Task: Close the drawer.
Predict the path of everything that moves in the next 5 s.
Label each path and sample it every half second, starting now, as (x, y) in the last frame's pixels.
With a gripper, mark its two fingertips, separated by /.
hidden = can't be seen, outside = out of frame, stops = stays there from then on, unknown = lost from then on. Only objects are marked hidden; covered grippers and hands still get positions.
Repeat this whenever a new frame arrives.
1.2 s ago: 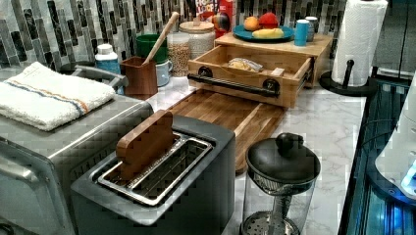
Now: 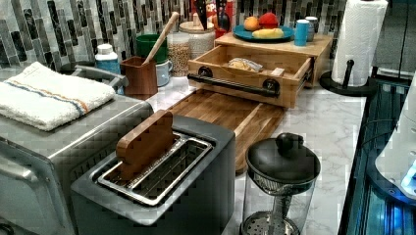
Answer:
wooden drawer with black handle: (249, 75) (249, 75) (249, 75) (249, 75) (249, 75) (250, 74) (252, 72) (255, 69) (259, 66) (262, 65) (263, 64)
black robot gripper: (205, 30)/(222, 29) (199, 46)/(218, 41) (197, 66)/(211, 61) (203, 89)/(208, 87) (214, 105)/(217, 103) (225, 102)/(228, 100) (226, 93)/(229, 91) (229, 85)/(232, 83) (236, 80)/(239, 78) (243, 75)/(245, 73) (246, 73)/(248, 71)

